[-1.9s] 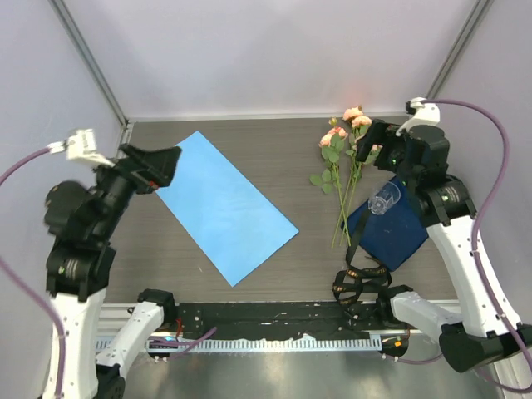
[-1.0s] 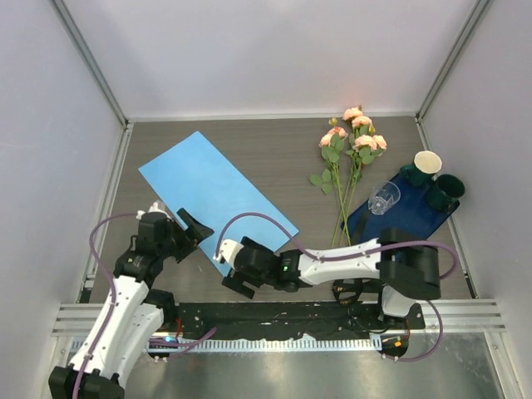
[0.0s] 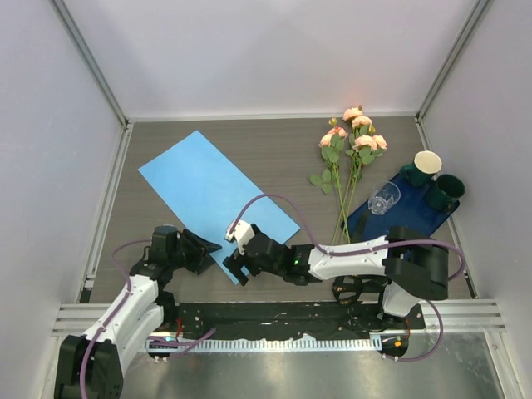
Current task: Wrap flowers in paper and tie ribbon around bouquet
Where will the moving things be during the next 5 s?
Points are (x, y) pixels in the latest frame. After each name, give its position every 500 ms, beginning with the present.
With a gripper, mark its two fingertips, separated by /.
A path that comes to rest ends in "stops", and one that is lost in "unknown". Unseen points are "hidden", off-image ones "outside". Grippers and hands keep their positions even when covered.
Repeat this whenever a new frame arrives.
blue wrapping paper: (218, 205) (216, 204) (215, 203) (213, 202) (212, 204) (208, 188) (206, 175) (201, 180) (196, 207) (198, 209) (201, 209)
robot's left gripper: (214, 258)/(219, 246) (215, 249)/(215, 249) (214, 242)/(214, 242) (176, 222)/(191, 204) (195, 238)/(213, 219) (206, 242)/(219, 218) (210, 237)/(221, 214) (216, 202)/(227, 186) (212, 238)/(220, 224) (216, 241)/(226, 224) (223, 245)/(232, 228)
robot's right gripper: (231, 270)/(248, 247) (233, 268)/(249, 244) (238, 271)/(248, 247) (232, 227)/(232, 227) (281, 192)/(281, 192) (268, 172)/(268, 172) (281, 156)/(281, 156) (279, 160)/(294, 163) (277, 175)/(287, 180) (299, 186)/(299, 186) (296, 182)/(296, 182)

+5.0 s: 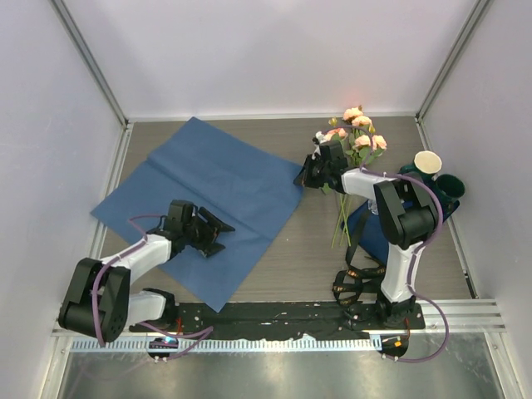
peach rose stem with spreading leaves: (333, 165) (333, 165) (333, 165) (337, 165) (336, 164) (336, 154) (321, 161) (247, 154) (196, 160) (188, 158) (185, 158)
robot's left gripper: (223, 246)/(233, 229) (221, 249)/(234, 229) (240, 225)/(259, 214) (258, 224)/(277, 216) (285, 200)/(301, 188) (315, 186)/(329, 173) (326, 179)/(330, 174) (261, 174)/(263, 173) (182, 175)/(185, 175) (186, 170)/(189, 170) (185, 182)/(188, 182)
robot's right gripper: (296, 182)/(296, 182) (294, 178)/(308, 179) (339, 179)/(349, 180) (339, 191)/(341, 191) (340, 190)/(340, 190) (338, 178)/(338, 178) (324, 186)/(324, 186) (323, 183)/(336, 185) stops

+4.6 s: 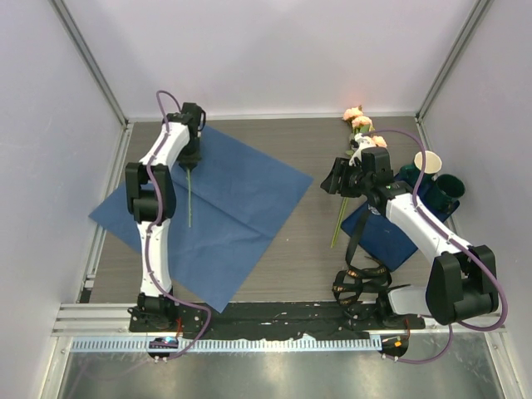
peach rose stem with spreading leaves: (189, 155) (184, 160) (179, 164) (177, 166) stops
robot's left gripper: (187, 170)/(190, 170) (183, 187)/(186, 187) (182, 181)/(185, 181) (180, 183)/(183, 183) (178, 188)/(182, 188) (170, 186)/(189, 186) (211, 176)/(236, 170) (246, 203)/(268, 200) (249, 203)/(271, 200) stops
robot's right gripper: (322, 186)/(335, 187) (322, 186)/(335, 187) (321, 187)/(334, 189) (321, 187)/(334, 189) (321, 188)/(334, 189) (328, 189)/(343, 191) (352, 192)/(361, 195) (349, 188)/(358, 191) (351, 190)/(354, 191) stops

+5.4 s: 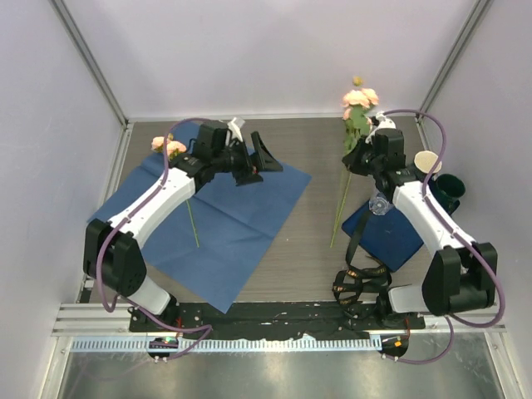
peach rose stem with bud: (354, 136) (283, 144) (259, 148) (224, 151) (197, 147) (185, 148) (187, 151) (188, 154) stops
robot's left gripper: (263, 179)/(282, 167) (274, 179)/(287, 168) (278, 175)/(282, 172) (204, 165)/(206, 165) (189, 165)/(190, 165) (191, 152)/(192, 152) (188, 163)/(190, 163) (184, 171)/(193, 172) (186, 173)/(206, 169) (174, 218)/(188, 210) (178, 222)/(187, 218)
robot's right gripper: (344, 161)/(344, 161) (286, 179)/(286, 179) (277, 183)/(278, 183) (301, 181)/(312, 180) (306, 189)/(317, 188) (306, 192)/(317, 192) (306, 193)/(317, 193) stops

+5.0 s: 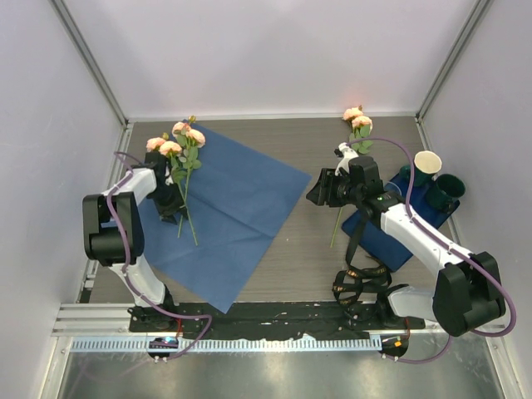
peach rose stem with spreading leaves: (175, 170) (169, 172) (161, 177) (161, 177) (161, 177) (162, 177) (164, 176) (170, 173) (172, 170) stops
robot's left gripper: (177, 222)/(186, 218) (180, 220)/(182, 219) (192, 212)/(192, 212) (178, 208)/(194, 201) (159, 199)/(169, 192) (165, 198)/(173, 194) (171, 195)/(173, 194) (177, 192)/(179, 191) (180, 186)/(181, 186) (184, 191)/(186, 190) (179, 186)/(193, 181)
robot's right gripper: (308, 196)/(319, 196) (307, 197)/(319, 197) (307, 197)/(319, 197) (306, 197)/(317, 197) (304, 198)/(315, 198) (304, 199)/(315, 199) (305, 198)/(316, 198) (305, 200)/(316, 200) (306, 200)/(316, 200) (307, 200)/(318, 200) (332, 196)/(345, 200)

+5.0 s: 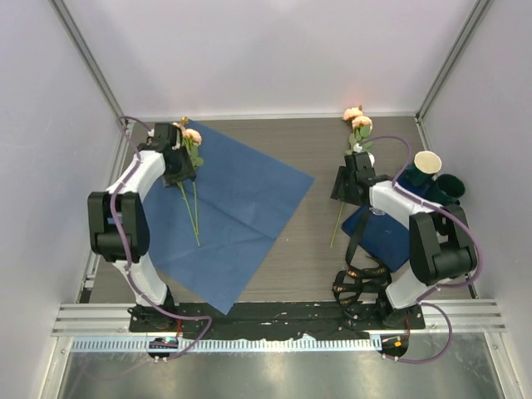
long peach rose stem: (354, 150) (352, 150) (284, 148) (215, 147) (199, 147) stops
robot's left gripper: (179, 185)/(193, 179) (189, 196)/(208, 190) (172, 205)/(196, 196) (161, 192)/(185, 180) (173, 201)/(196, 189) (174, 202)/(197, 191) (176, 208)/(198, 197) (189, 222)/(197, 215) (170, 226)/(173, 222) (170, 209)/(171, 208) (171, 209)/(172, 207)
robot's right gripper: (334, 196)/(347, 200) (343, 193)/(344, 194) (259, 162)/(259, 162) (209, 189)/(209, 189) (196, 183)/(196, 183) (197, 186)/(201, 187) (199, 186)/(206, 187) (231, 209)/(238, 208) (258, 221)/(267, 218) (273, 210)/(287, 208) (290, 215)/(298, 221)

